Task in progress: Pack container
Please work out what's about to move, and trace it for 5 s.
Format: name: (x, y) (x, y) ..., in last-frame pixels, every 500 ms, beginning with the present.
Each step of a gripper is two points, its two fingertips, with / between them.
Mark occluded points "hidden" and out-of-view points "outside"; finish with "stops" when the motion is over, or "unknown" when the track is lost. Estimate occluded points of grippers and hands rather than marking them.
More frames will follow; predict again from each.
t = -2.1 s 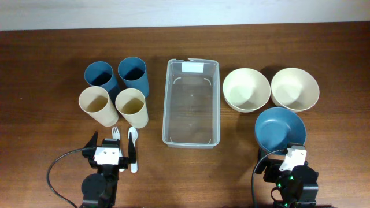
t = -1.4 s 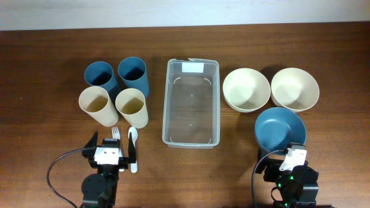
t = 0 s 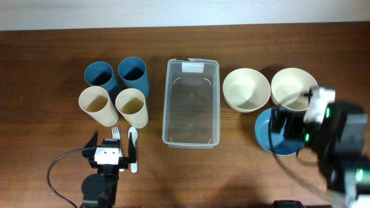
robot's right gripper: (273, 108)/(306, 111) (283, 107)/(313, 121) (292, 127)/(316, 146) (290, 140)/(303, 152) (289, 150)/(296, 157) (292, 152)/(292, 152) (305, 148)/(305, 148) (299, 141)/(316, 157) (292, 147)/(305, 158) (294, 149)/(299, 153) (292, 147)/(298, 153)

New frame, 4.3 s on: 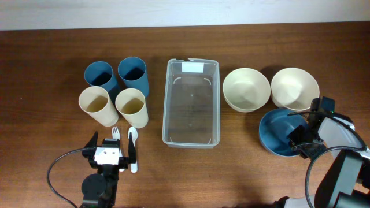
blue bowl: (284, 132) (284, 130) (283, 127) (283, 127) (285, 129) (281, 118) (240, 92) (203, 77) (191, 73) (191, 88) (191, 101)
robot's right gripper: (294, 150)/(299, 154) (294, 148)/(297, 151) (293, 147)/(296, 150) (292, 145)/(292, 145) (299, 151)/(300, 151) (291, 144)/(291, 144) (265, 92)/(265, 92) (210, 83)/(210, 83) (209, 77)/(209, 77) (207, 79)/(213, 80) (207, 74)/(216, 76)

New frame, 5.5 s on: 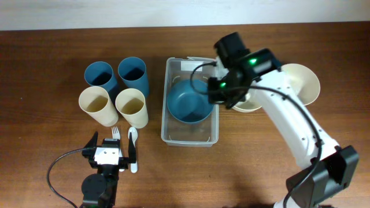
blue bowl: (191, 101) (191, 105) (191, 109) (191, 109) (191, 108) (191, 109) (191, 108) (191, 107) (191, 107) (191, 108) (192, 100)
robot's right gripper: (212, 101)/(212, 101) (192, 120)/(192, 120) (191, 123)/(191, 123) (191, 118)/(191, 118) (177, 137)/(177, 137) (183, 138)/(183, 138) (186, 123)/(186, 123) (191, 125)/(191, 125) (180, 139)/(180, 139) (179, 143)/(179, 143) (186, 127)/(186, 127)

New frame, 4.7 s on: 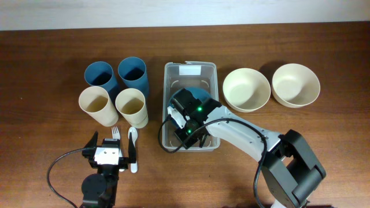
blue bowl: (191, 108) (192, 94) (192, 86) stops
cream bowl: (296, 86) (296, 86) (296, 86) (296, 86) (296, 86) (296, 86) (296, 86) (298, 86) (310, 76) (269, 60) (243, 67)
robot's right gripper: (184, 141)/(184, 141) (186, 117)/(186, 117) (193, 116)/(197, 114) (212, 88)/(226, 86) (308, 75)/(322, 85) (308, 90)/(316, 98) (307, 100)/(308, 101) (307, 104)/(307, 104) (324, 94)/(324, 94) (286, 73)/(286, 73) (226, 74)/(226, 74)

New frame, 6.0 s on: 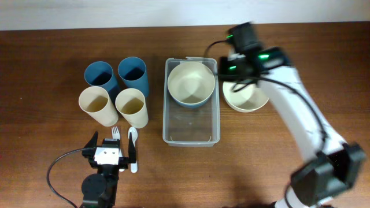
cream bowl: (246, 90) (246, 90) (246, 90) (245, 92) (251, 79) (217, 73) (193, 77) (190, 81) stops
robot's right gripper: (222, 72)/(232, 74) (267, 80)/(282, 87) (259, 98)/(271, 103) (260, 105)/(260, 105) (267, 95)/(267, 95) (231, 80)/(231, 80) (208, 76)/(208, 76) (201, 73)/(212, 75) (251, 76)/(269, 83) (306, 84)/(330, 105) (315, 86)/(338, 108)

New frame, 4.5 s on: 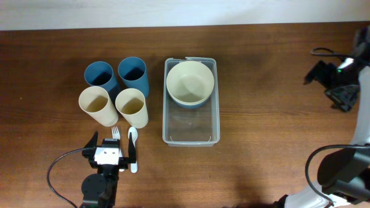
robot's left gripper: (98, 132)/(129, 133) (100, 132)/(131, 134) (102, 127)/(134, 131) (80, 122)/(121, 127) (86, 107)/(123, 110) (74, 91)/(113, 90) (59, 106)/(92, 93) (69, 110)/(97, 97) (73, 119)/(94, 108) (84, 112)/(84, 112) (82, 114)/(82, 114)
robot's right gripper: (306, 84)/(330, 105) (315, 86)/(338, 108) stops

